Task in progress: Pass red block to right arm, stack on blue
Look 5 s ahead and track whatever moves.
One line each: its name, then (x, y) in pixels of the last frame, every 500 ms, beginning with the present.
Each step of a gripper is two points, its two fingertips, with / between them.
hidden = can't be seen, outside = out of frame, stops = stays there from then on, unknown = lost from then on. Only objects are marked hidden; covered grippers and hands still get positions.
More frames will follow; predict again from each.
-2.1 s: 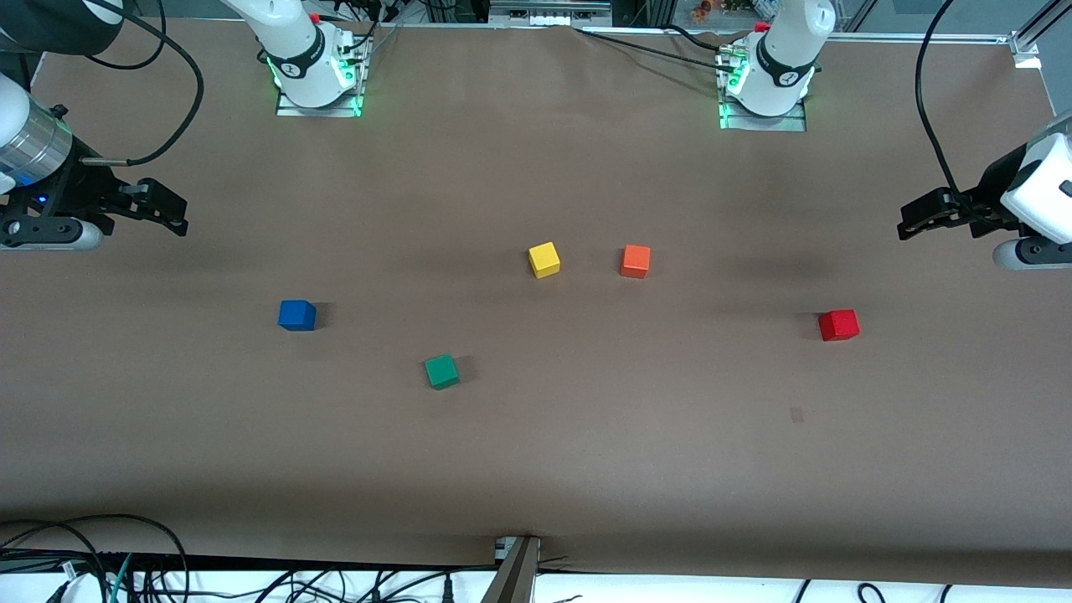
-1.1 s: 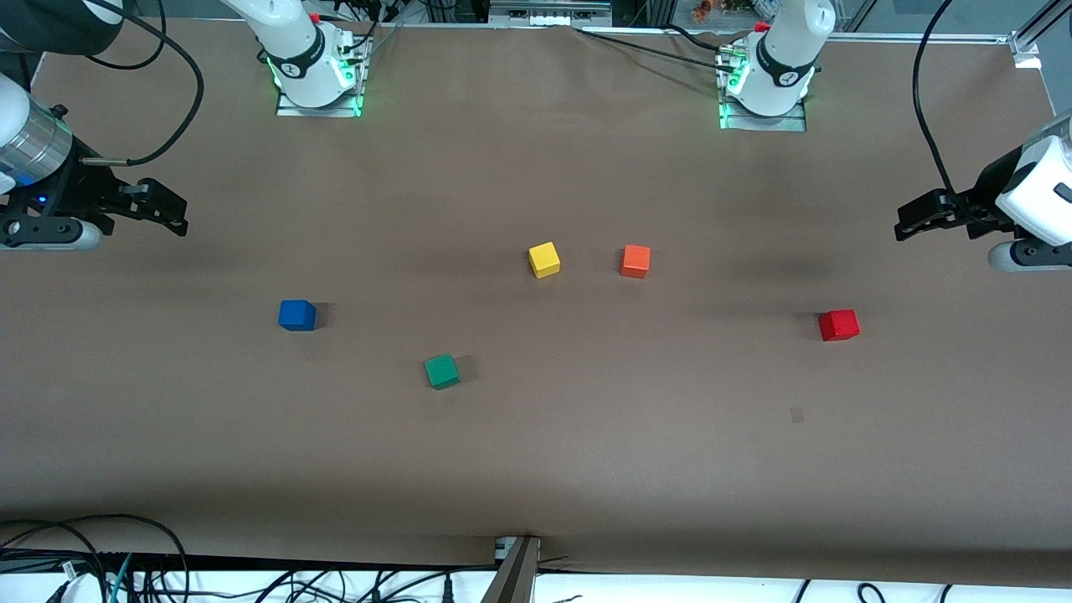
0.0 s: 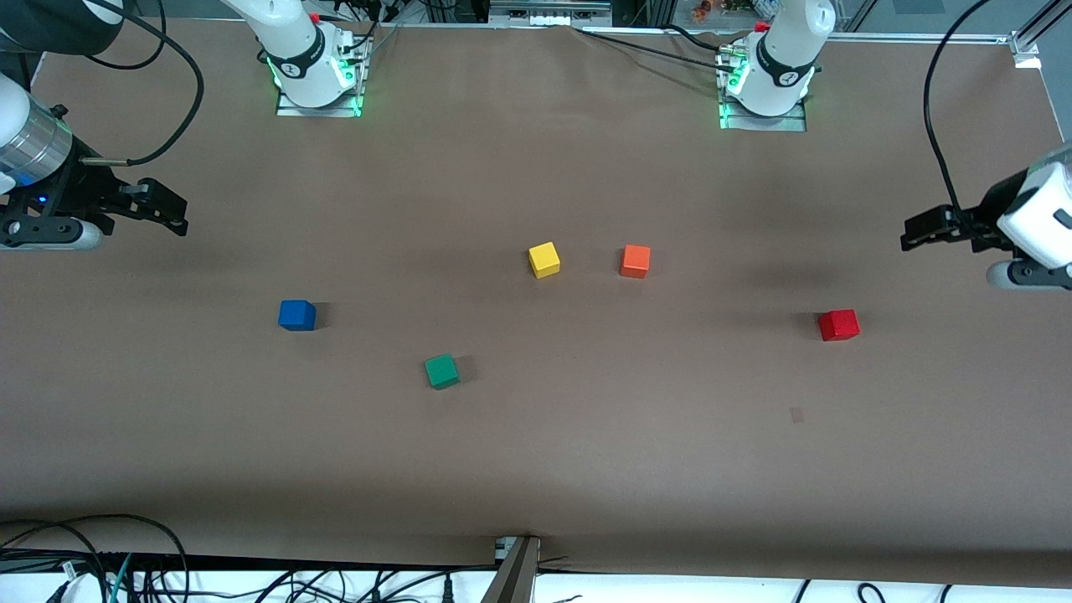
red block: (839, 325) (839, 325) (839, 325) (839, 325) (839, 325) (839, 325) (839, 325) (837, 329) (833, 336) (801, 335) (740, 327)
robot's left gripper: (905, 244)/(970, 245) (907, 280)/(967, 279) (880, 309)/(934, 306) (850, 316)/(898, 313) (836, 324)/(881, 320) (826, 327)/(870, 324) (821, 326)/(861, 323) (827, 328)/(852, 326) (819, 335)/(846, 338) (790, 324)/(816, 339) (733, 312)/(752, 338)
robot's right gripper: (114, 229)/(181, 230) (114, 229)/(181, 230) (114, 229)/(181, 230) (114, 229)/(181, 230) (114, 229)/(181, 230) (114, 229)/(181, 230) (120, 231)/(186, 232) (142, 241)/(205, 238) (192, 234)/(247, 214) (269, 223)/(303, 191) (334, 236)/(341, 207)

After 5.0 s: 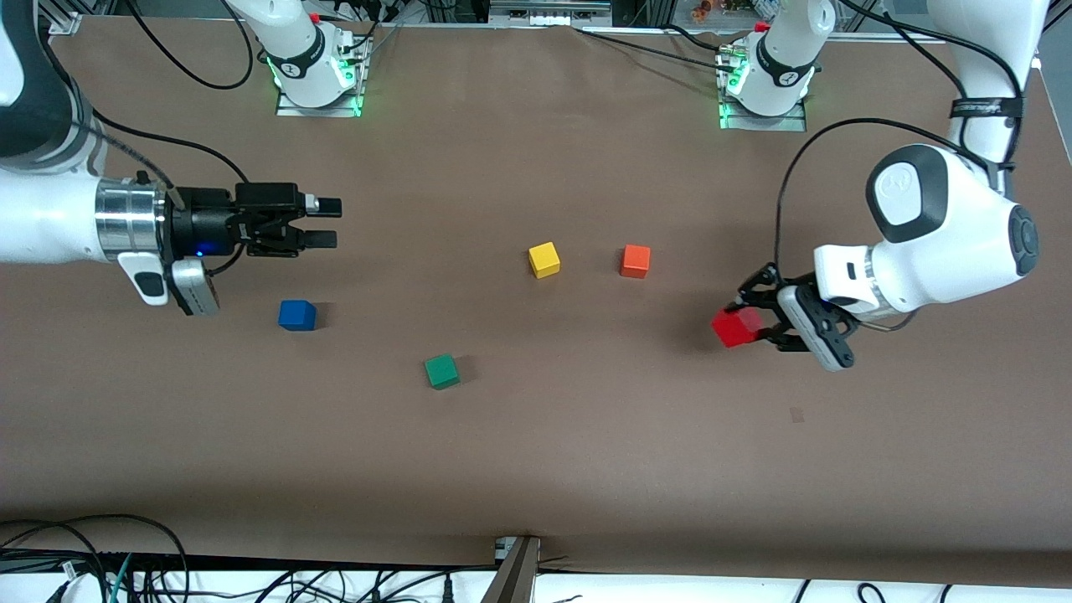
red block: (735, 327) (662, 307) (605, 283) (574, 282) (548, 286) (527, 291) (526, 297) (524, 301) (524, 302) (521, 304) (507, 314)
robot's left gripper: (729, 311)/(746, 337) (655, 289)/(668, 322) (598, 262)/(609, 299) (564, 251)/(568, 289) (533, 256)/(536, 295) (527, 274)/(530, 312) (525, 279)/(528, 318) (524, 284)/(527, 323) (524, 285)/(528, 324) (525, 274)/(531, 332) (527, 269)/(533, 336)
robot's right gripper: (337, 238)/(341, 209) (370, 257)/(358, 234) (414, 282)/(402, 268) (449, 299)/(433, 294) (501, 306)/(488, 305) (506, 306)/(489, 306) (523, 302)/(508, 302) (531, 302)/(520, 302) (532, 304)/(523, 303) (530, 306)/(521, 305) (515, 317)/(505, 316)

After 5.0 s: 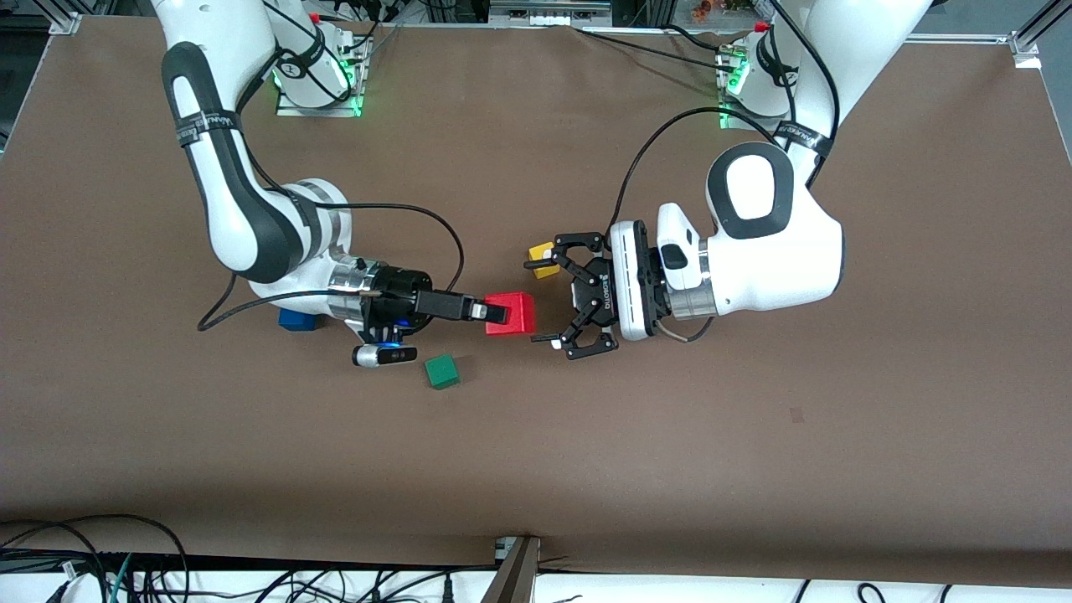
red block: (509, 313) (472, 318) (435, 323) (359, 307) (281, 291) (250, 282) (263, 286) (277, 297) (281, 306) stops
robot's left gripper: (527, 269)/(533, 336) (548, 287)/(559, 355) (643, 333)/(659, 397) (745, 341)/(764, 397) (820, 333)/(859, 377) (865, 313)/(922, 338) (904, 271)/(969, 279) (939, 238)/(1010, 245) (919, 226)/(988, 230) stops
robot's right gripper: (518, 315)/(508, 314) (475, 329)/(472, 327) (430, 328)/(441, 324) (332, 321)/(355, 315) (254, 297)/(284, 293) (230, 278)/(261, 275) (252, 290)/(281, 288) (263, 301)/(291, 299) (266, 309)/(293, 308) stops

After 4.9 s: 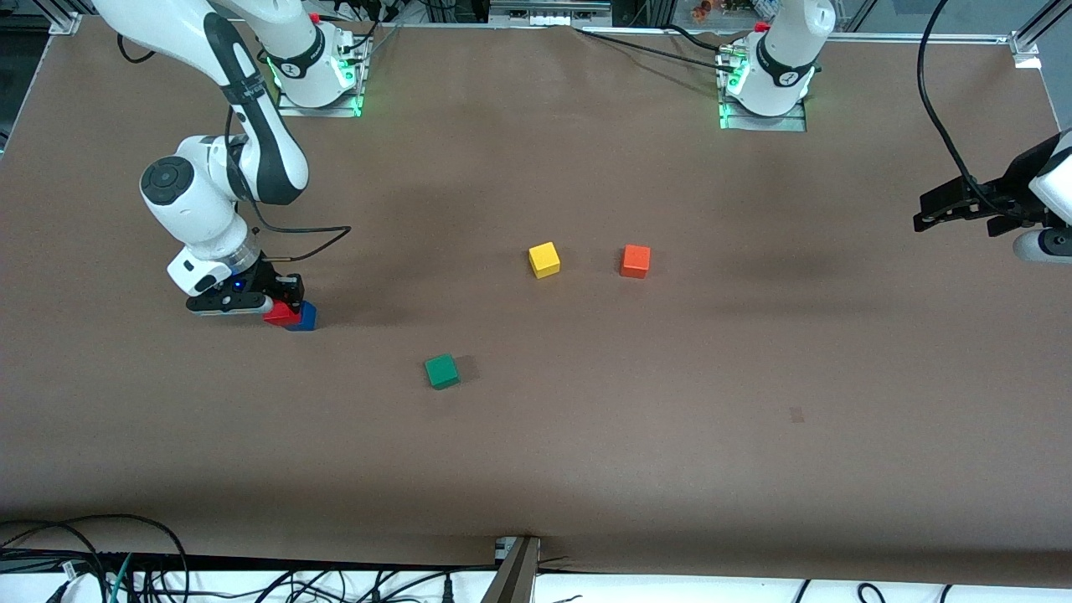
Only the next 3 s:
robot's right gripper: (267, 311)/(294, 310) (268, 311)/(296, 310) (267, 312)/(297, 311) (257, 313)/(302, 312) (249, 311)/(296, 309) (209, 287)/(260, 284) (142, 236)/(201, 231)

